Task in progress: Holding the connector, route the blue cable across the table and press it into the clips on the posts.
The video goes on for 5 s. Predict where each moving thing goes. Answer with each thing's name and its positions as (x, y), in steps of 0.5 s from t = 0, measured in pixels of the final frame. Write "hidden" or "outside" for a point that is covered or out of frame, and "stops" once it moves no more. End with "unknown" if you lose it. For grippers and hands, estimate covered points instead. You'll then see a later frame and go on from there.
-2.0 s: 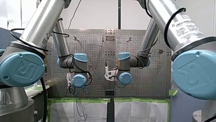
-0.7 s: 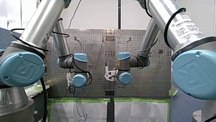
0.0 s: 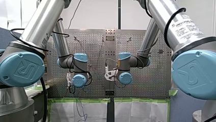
robot's left gripper: (88, 74) (88, 74) (88, 74) (88, 74) (88, 74) (87, 74) (86, 79) (86, 79) (86, 79) (83, 77) (77, 72)
robot's right gripper: (115, 73) (115, 73) (115, 73) (116, 73) (116, 73) (115, 73) (115, 82) (115, 83) (115, 83) (111, 78) (110, 69)

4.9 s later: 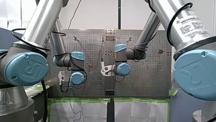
thin blue cable with connector: (79, 92) (77, 87) (75, 84) (74, 81) (73, 78) (72, 76) stops
robot's left gripper: (79, 73) (75, 66) (72, 60) (73, 55) (74, 49) (71, 41) (68, 39) (67, 39) (67, 35) (67, 35) (67, 37)
robot's right gripper: (110, 71) (110, 58) (108, 47) (106, 49) (103, 46) (99, 41) (97, 33) (97, 29) (96, 35) stops

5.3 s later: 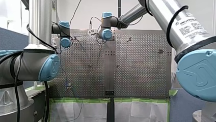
robot's left gripper: (67, 37) (68, 39) (69, 41) (68, 41) (66, 40) (67, 40) (65, 41) (67, 42) (67, 43) (69, 40) (73, 39)
robot's right gripper: (95, 34) (95, 35) (96, 35) (95, 37) (94, 42) (94, 39) (94, 39) (94, 40) (94, 41) stops

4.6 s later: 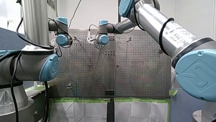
thin blue cable with connector: (74, 77) (74, 77) (74, 77) (75, 77) (75, 77) (75, 78) (75, 78) (74, 79) (73, 79) (73, 79) (75, 81)
robot's left gripper: (69, 40) (74, 39) (77, 38) (79, 38) (81, 40) (81, 39) (82, 39) (81, 41) (81, 42) (80, 41) (80, 47)
robot's right gripper: (95, 41) (95, 41) (95, 42) (96, 42) (96, 42) (96, 43) (95, 44) (96, 44) (96, 44) (96, 45) (97, 50)

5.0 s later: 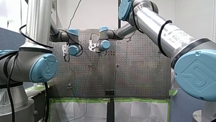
thin blue cable with connector: (75, 81) (76, 84) (80, 87) (82, 89) (81, 88) (80, 86) (81, 84) (82, 83) (83, 81) stops
robot's left gripper: (80, 47) (80, 56) (81, 59) (81, 60) (79, 67) (82, 65) (81, 65) (82, 65) (83, 62) (83, 62) (82, 64)
robot's right gripper: (97, 50) (98, 56) (98, 56) (99, 63) (103, 69) (103, 66) (104, 65) (105, 64) (107, 64) stops

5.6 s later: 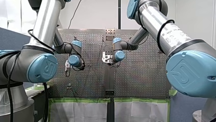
thin blue cable with connector: (85, 81) (85, 82) (84, 83) (84, 83) (84, 83) (84, 83) (84, 83) (84, 82) (84, 79) (83, 73) (83, 69)
robot's left gripper: (83, 66) (88, 64) (94, 63) (96, 65) (97, 63) (99, 63) (98, 66) (97, 65) (96, 60) (98, 53) (97, 44)
robot's right gripper: (109, 63) (110, 63) (110, 63) (111, 63) (110, 63) (110, 63) (110, 63) (111, 63) (112, 57) (111, 51) (112, 40)

